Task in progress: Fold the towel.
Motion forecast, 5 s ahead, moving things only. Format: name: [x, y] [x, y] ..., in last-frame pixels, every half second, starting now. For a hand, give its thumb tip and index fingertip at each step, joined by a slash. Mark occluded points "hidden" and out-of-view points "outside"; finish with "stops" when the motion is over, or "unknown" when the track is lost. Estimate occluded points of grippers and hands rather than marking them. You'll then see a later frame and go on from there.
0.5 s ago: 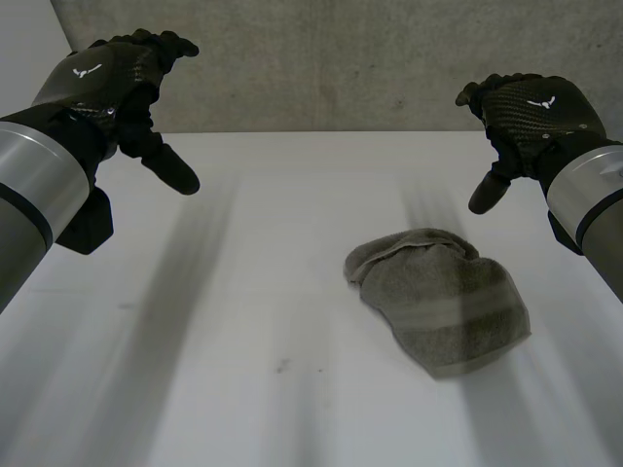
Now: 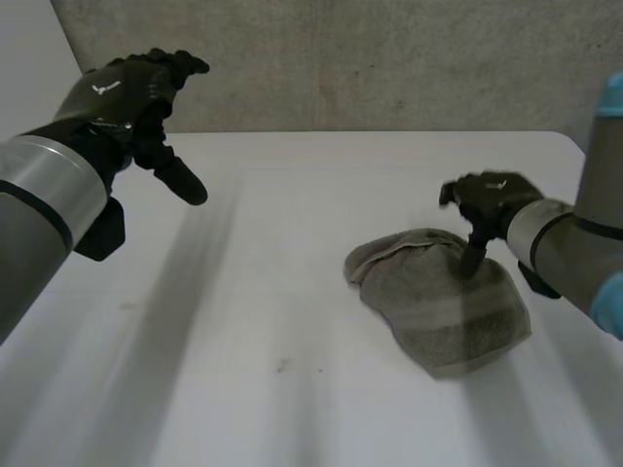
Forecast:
gray towel: [440, 300] [420, 311] [400, 323] [419, 298] [415, 275] [346, 197] [360, 310] [363, 322] [361, 321] [352, 317] [341, 311]
left robot hand: [200, 198]/[205, 68] [253, 263]/[265, 159] [307, 328]/[325, 249] [339, 364]/[349, 274] [342, 330]/[349, 290] [257, 199]/[258, 155] [312, 339]/[326, 282] [291, 350]/[310, 281] [252, 359]/[270, 303] [237, 292]/[246, 273] [197, 264]/[204, 250]
right robot hand: [465, 272]/[443, 203] [424, 264]/[399, 213] [383, 256]/[355, 224] [416, 196]/[391, 169] [431, 141]/[407, 112] [445, 73]/[428, 46] [437, 225]/[419, 176] [482, 288]/[460, 205] [492, 354]/[474, 278] [483, 353]/[470, 298] [438, 394]/[414, 319]

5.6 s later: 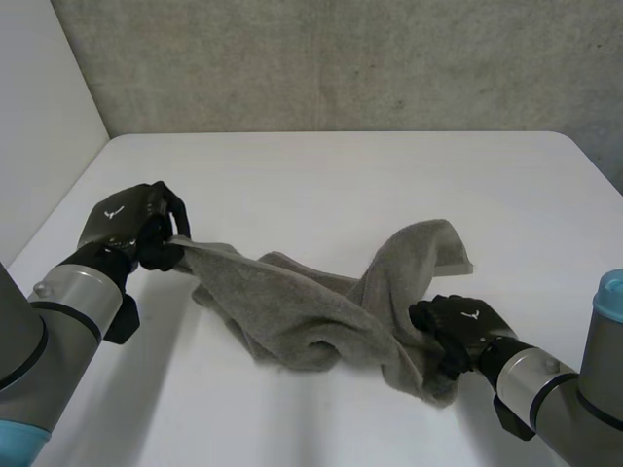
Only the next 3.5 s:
gray towel: [335, 309] [304, 225] [308, 243] [325, 171] [346, 231] [339, 248] [329, 244] [321, 241]
left robot hand: [180, 254]/[186, 239] [111, 143]/[121, 124] [140, 162]/[147, 145] [147, 133]/[153, 115] [177, 208]/[183, 192] [189, 192]/[198, 177] [181, 189]/[189, 174] [168, 196]/[175, 183]
right robot hand: [441, 368]/[417, 326] [494, 203]/[486, 173] [511, 178]/[497, 155] [506, 148]/[497, 124] [492, 254]/[473, 195] [394, 328]/[370, 246] [425, 322]/[407, 263] [492, 299]/[483, 275]

